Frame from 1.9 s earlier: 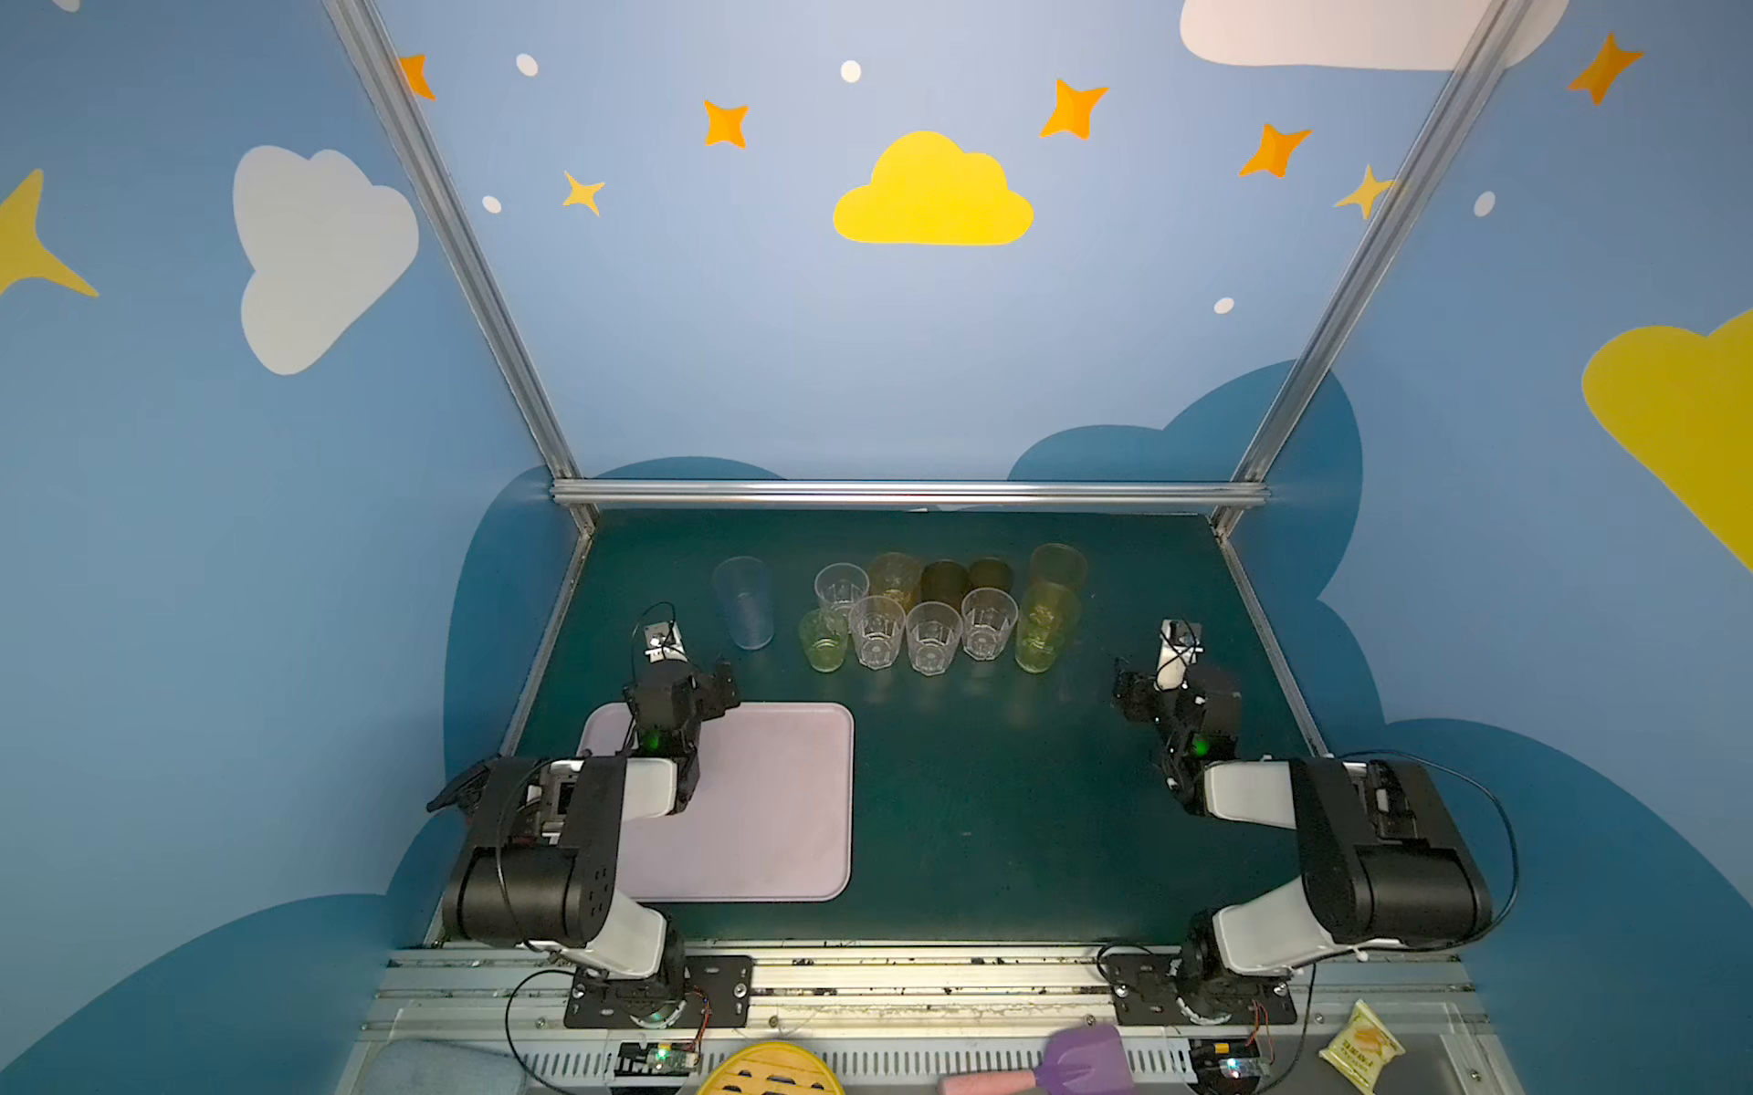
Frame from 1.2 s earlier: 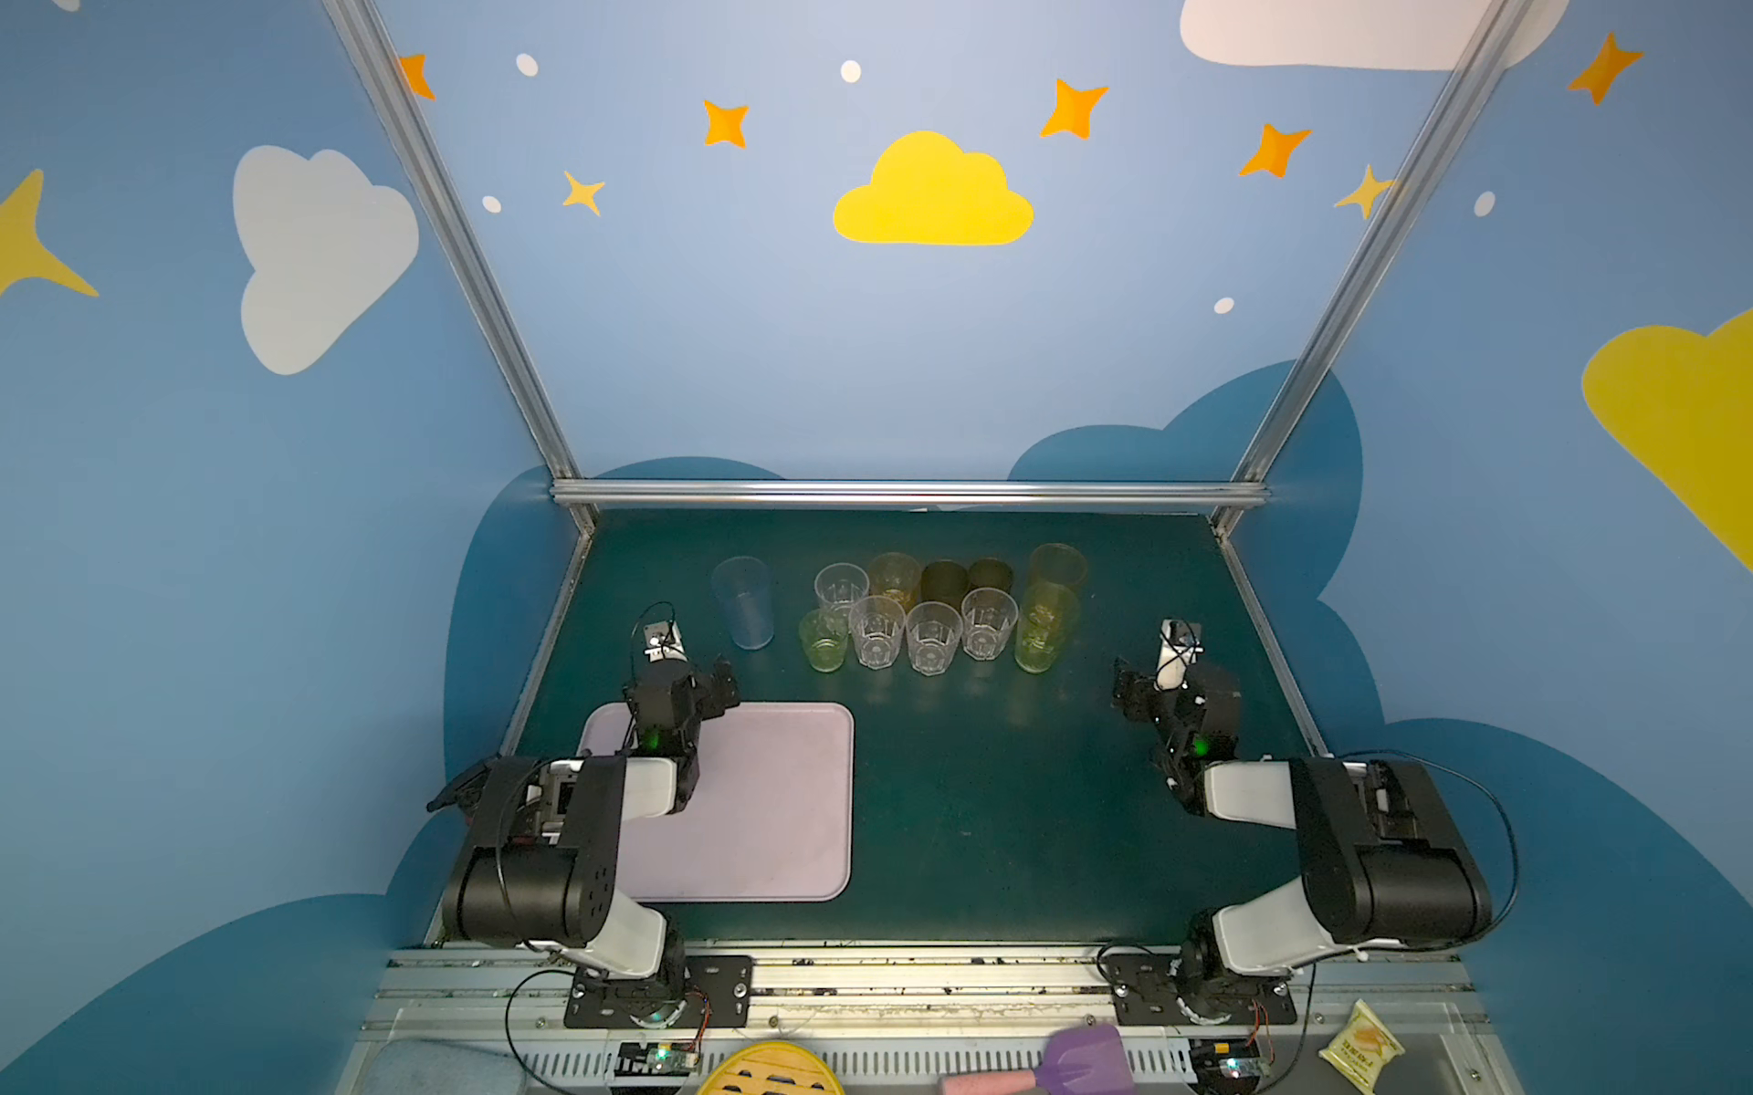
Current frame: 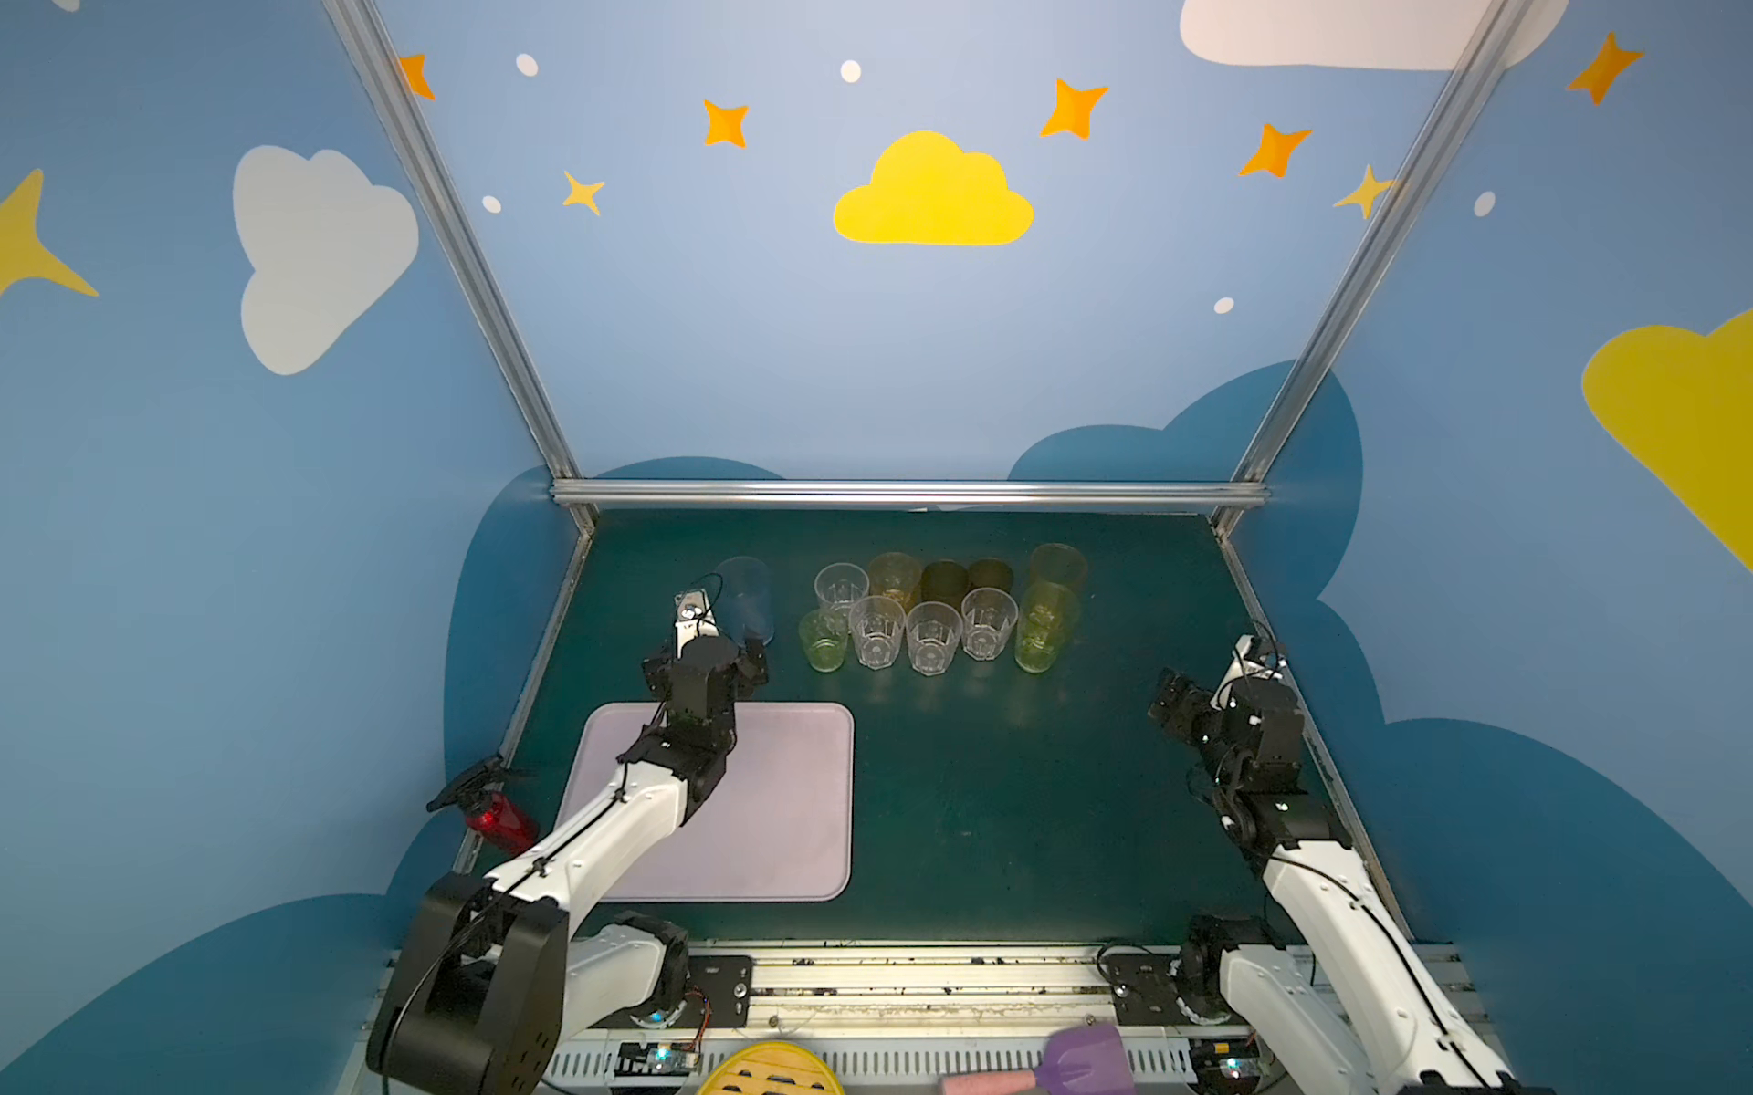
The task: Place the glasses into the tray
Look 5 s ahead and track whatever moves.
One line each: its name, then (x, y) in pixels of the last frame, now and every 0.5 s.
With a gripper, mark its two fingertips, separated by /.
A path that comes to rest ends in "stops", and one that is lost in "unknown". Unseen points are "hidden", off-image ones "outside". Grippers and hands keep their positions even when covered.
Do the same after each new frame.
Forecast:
lilac plastic tray: (707, 799) (707, 799) (707, 799) (707, 799) (709, 799) (747, 796) (767, 794) stops
robot's left gripper: (673, 639)/(744, 632) (705, 694)/(778, 683) (769, 738)/(828, 732) (829, 755)/(862, 756) (855, 765)/(870, 766) (903, 766)/(919, 768) (887, 727)/(948, 728) (789, 735)/(856, 720) (741, 745)/(806, 720) (714, 755)/(779, 727) (709, 764)/(774, 734)
robot's right gripper: (1166, 670)/(1224, 694) (1105, 689)/(1149, 715) (1076, 709)/(1112, 737) (1078, 728)/(1115, 759) (1085, 734)/(1124, 765) (1087, 745)/(1128, 775) (1071, 770)/(1111, 799) (990, 779)/(1029, 795) (916, 762)/(936, 766) (902, 769)/(913, 770) (905, 775)/(912, 775)

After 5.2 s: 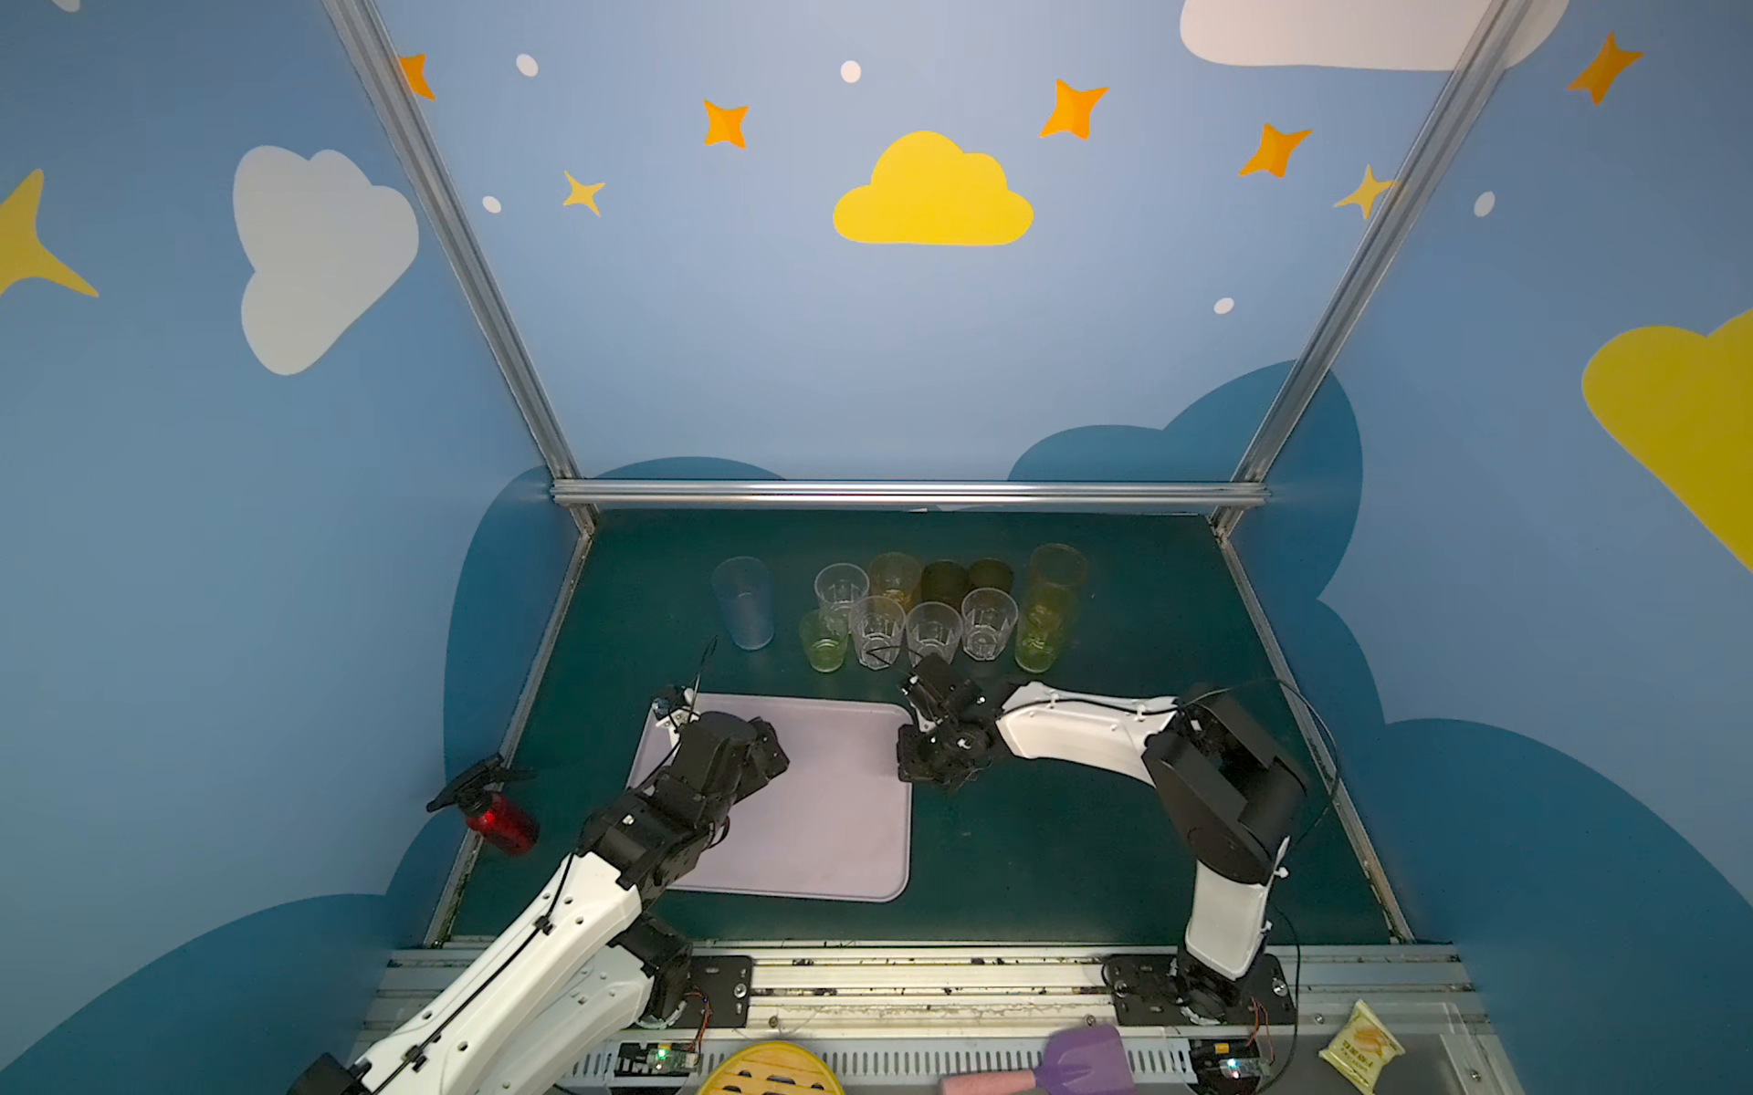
lilac plastic tray: (767, 794) (781, 799) (827, 794) (868, 794) (898, 794) stops
robot's left gripper: (709, 764)/(774, 734) (704, 762)/(770, 733) (710, 762)/(776, 733) (724, 760)/(788, 733) (732, 749)/(796, 722) (739, 722)/(803, 696) (733, 664)/(798, 638) (766, 660)/(799, 646) (786, 650)/(808, 641) stops
robot's right gripper: (906, 775)/(908, 776) (921, 773)/(921, 773) (966, 772)/(966, 772) (1005, 771)/(1006, 771) (1035, 770)/(1036, 770) (1037, 757)/(1075, 761) (1035, 751)/(1084, 756) (1034, 776)/(1078, 782) (1042, 784)/(1083, 789) (1051, 795)/(1092, 801) (1054, 799)/(1096, 807)

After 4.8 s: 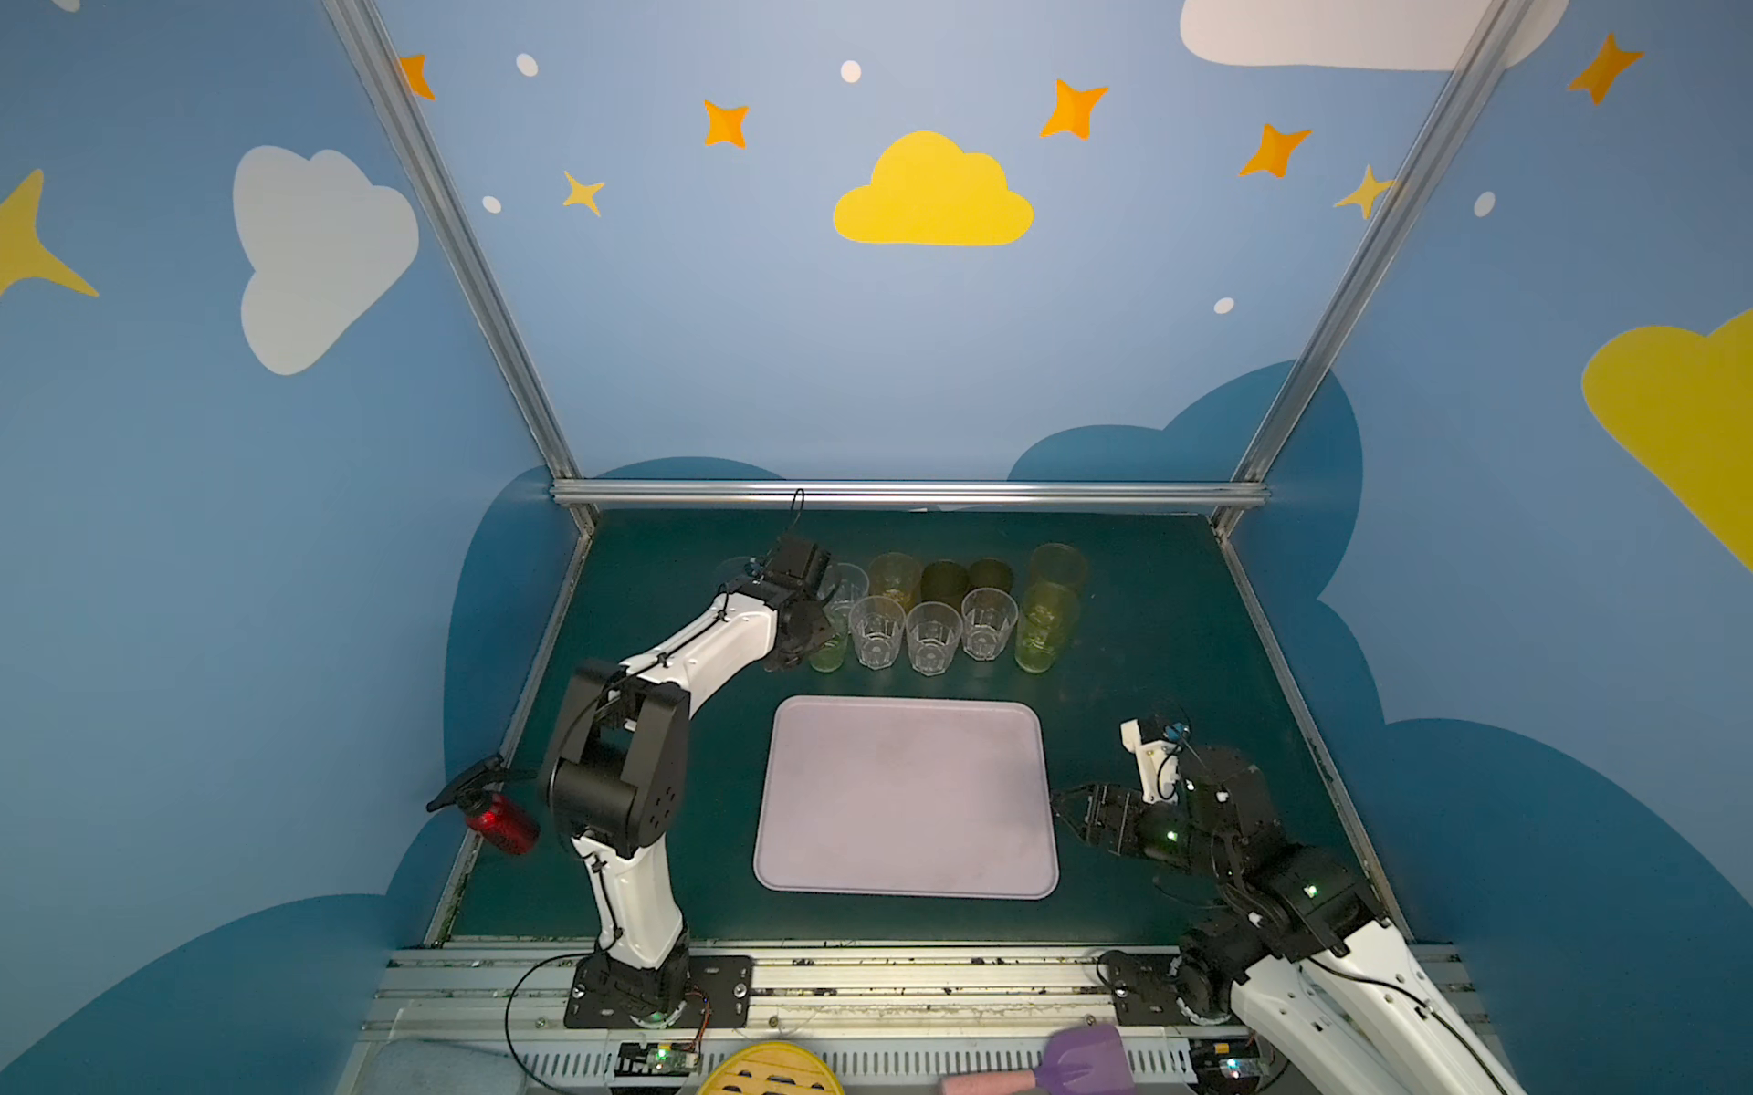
small green glass: (824, 641) (827, 643) (825, 644) (834, 664) (826, 713) (791, 783) (778, 821) stops
robot's left gripper: (796, 644)/(807, 640) (799, 646)/(801, 645) (798, 646)/(798, 646) (812, 666)/(813, 666) (801, 713)/(802, 713) (764, 790)/(765, 790) (751, 829)/(751, 829) (729, 820)/(801, 799) (742, 766)/(807, 742) (772, 704)/(832, 678) (802, 642)/(834, 628)
robot's right gripper: (1054, 797)/(1095, 805) (1055, 802)/(1097, 810) (1057, 800)/(1100, 808) (1056, 797)/(1097, 805) (1053, 808)/(1095, 813) (1049, 806)/(1090, 812) (1052, 801)/(1093, 809) (1049, 799)/(1090, 812) (1031, 747)/(1068, 772) (1034, 714)/(1071, 736) (1040, 748)/(1079, 770)

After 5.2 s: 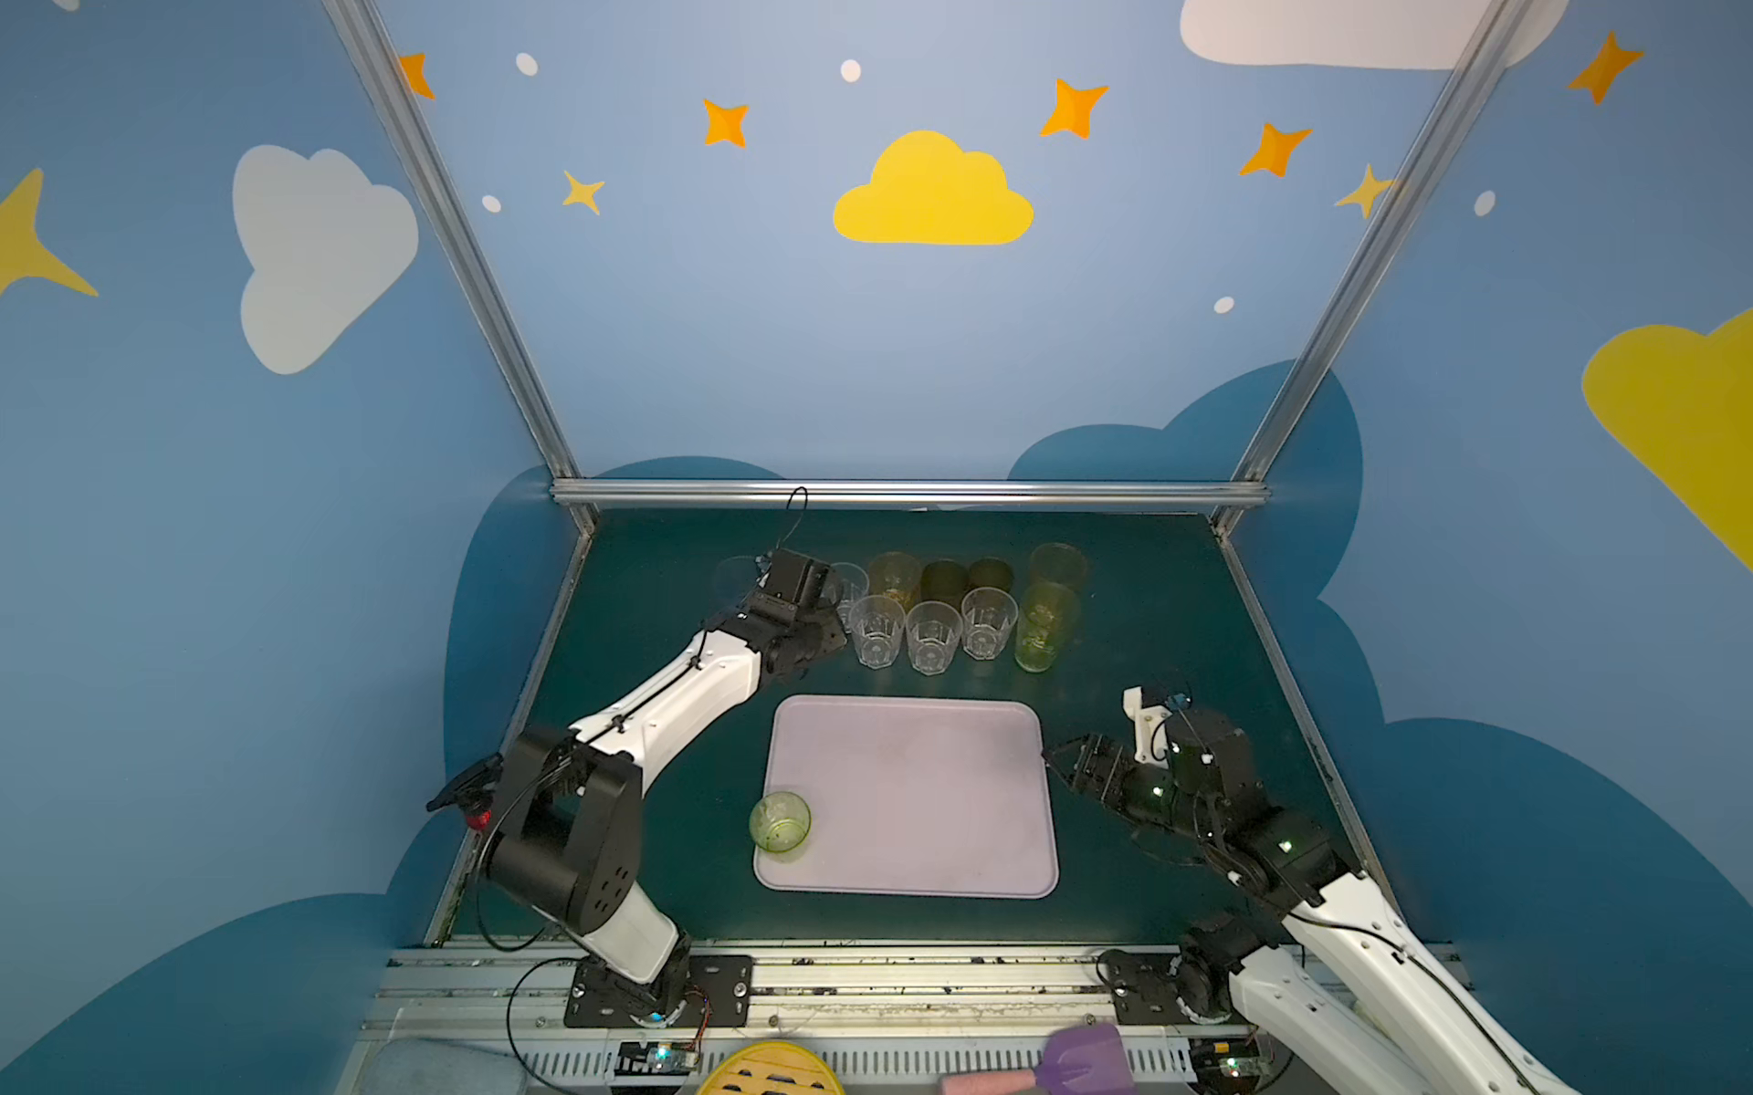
clear faceted glass: (876, 632) (876, 632) (876, 632) (874, 638) (871, 641) (856, 657) (842, 674) (817, 702) (778, 747) (783, 753) (790, 756)
robot's left gripper: (814, 638)/(837, 629) (838, 631)/(855, 625) (846, 630)/(857, 627) (846, 630)/(846, 630) (844, 633)/(845, 633) (831, 632)/(831, 632) (815, 661)/(815, 661) (772, 707)/(772, 707) (744, 749)/(744, 749) (754, 754)/(754, 754) (763, 753)/(763, 753)

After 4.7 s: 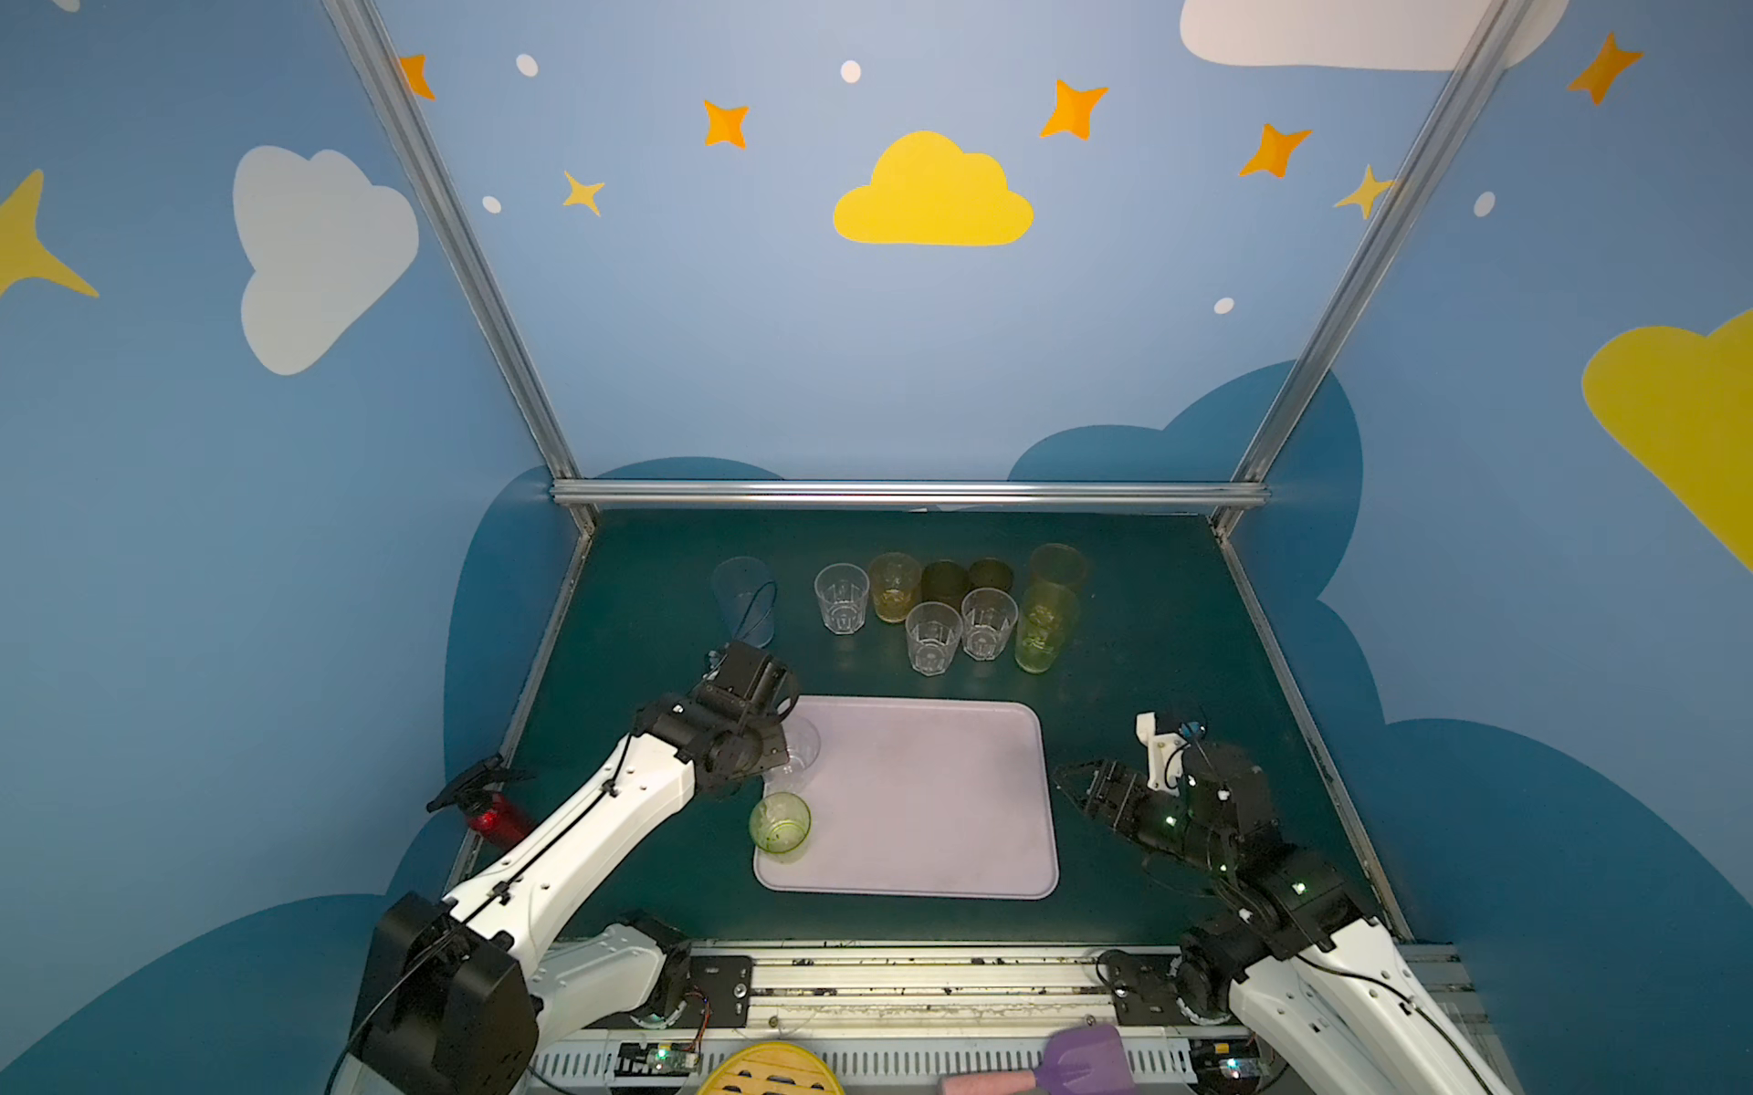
robot's left gripper: (760, 751)/(760, 751) (763, 765)/(763, 765) (730, 767)/(781, 756) (731, 733)/(800, 714) (747, 712)/(810, 689) (744, 718)/(806, 690) (736, 716)/(799, 688) (728, 728)/(791, 698) stops
robot's right gripper: (1057, 771)/(1093, 793) (1056, 773)/(1092, 795) (1055, 774)/(1091, 797) (1045, 743)/(1081, 771) (987, 671)/(1025, 699) (950, 650)/(988, 676) (940, 635)/(965, 653) stops

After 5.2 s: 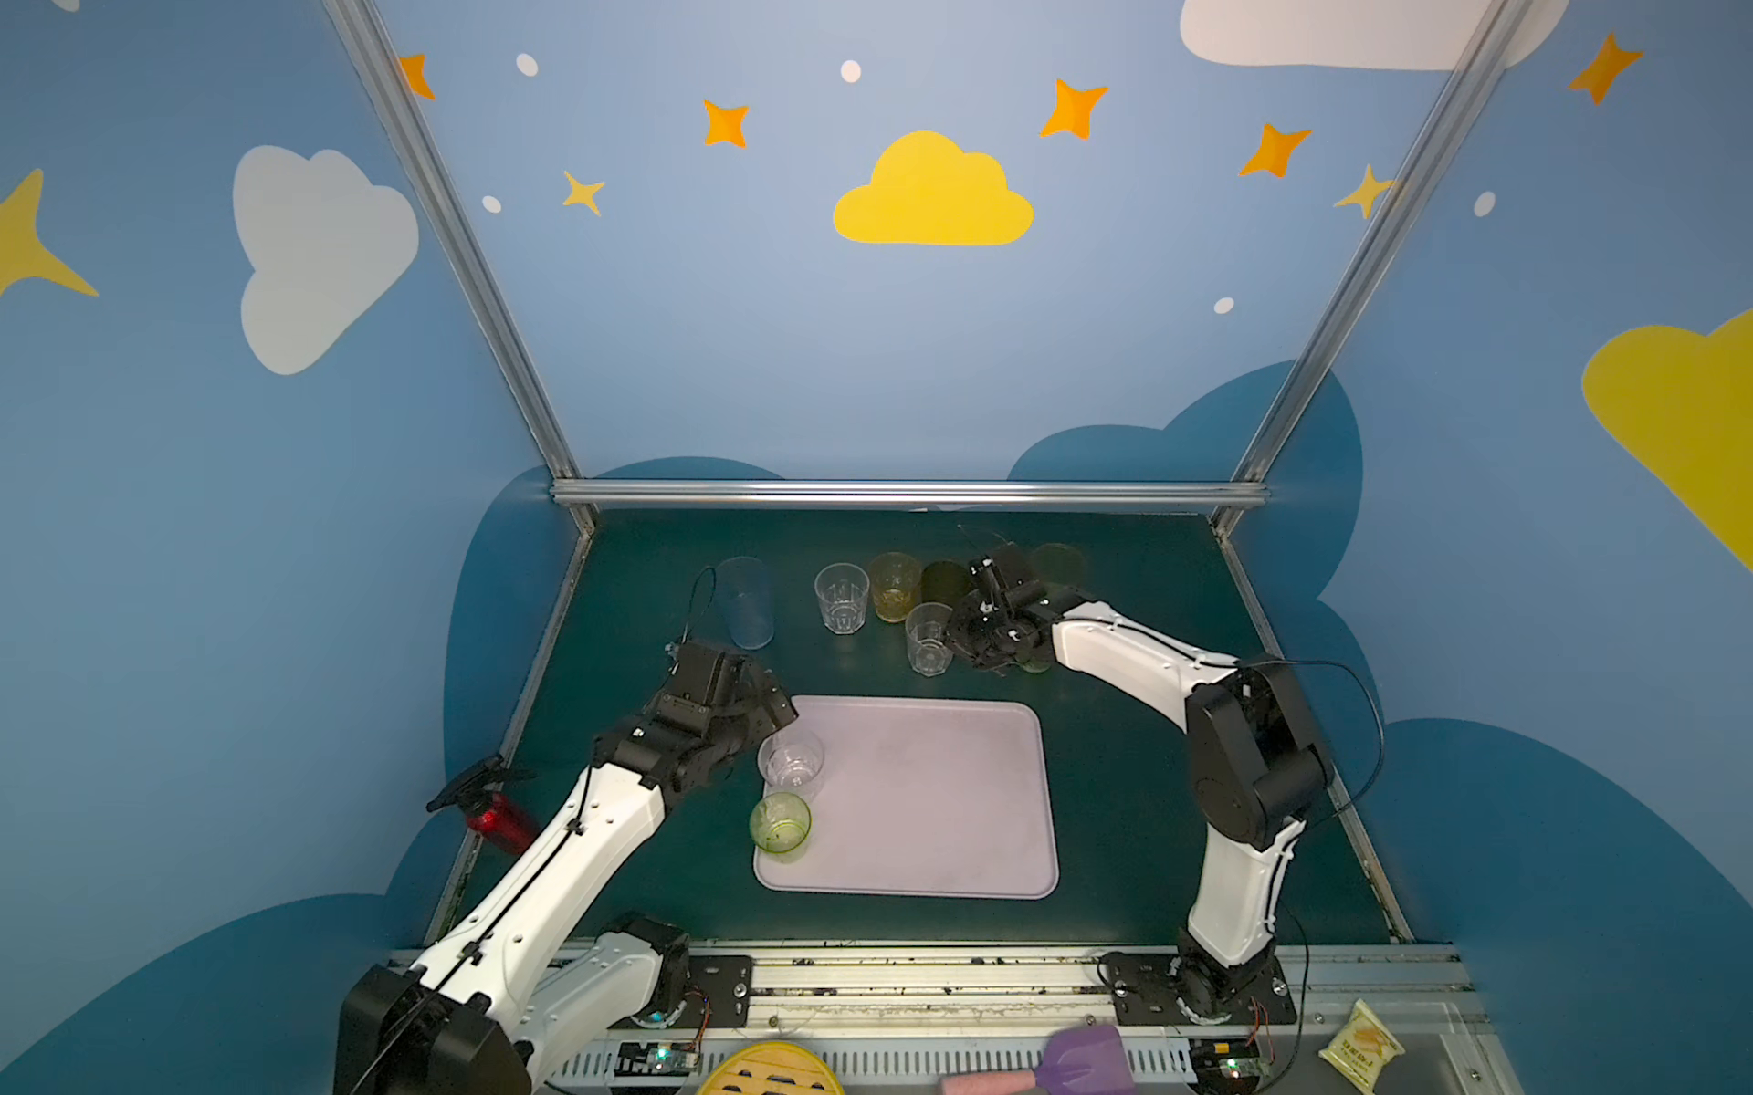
clear faceted glass: (931, 638) (929, 638) (923, 643) (921, 649) (920, 649) (923, 694) (916, 739) (897, 775) (879, 804) (867, 811) (860, 816)
robot's left gripper: (727, 730)/(789, 699) (727, 730)/(789, 698) (727, 729)/(789, 698) (726, 731)/(789, 700) (732, 734)/(794, 703) (739, 723)/(802, 696) (741, 735)/(804, 709) (733, 745)/(797, 719) (728, 755)/(792, 729) (726, 763)/(789, 737) (722, 769)/(786, 742)
robot's right gripper: (946, 640)/(954, 646) (944, 641)/(952, 646) (947, 650)/(950, 652) (947, 657)/(947, 657) (949, 656)/(949, 656) (956, 698)/(956, 698) (946, 732)/(946, 732) (922, 776)/(922, 776) (902, 799)/(902, 799) (894, 817)/(895, 817) (885, 816)/(885, 816)

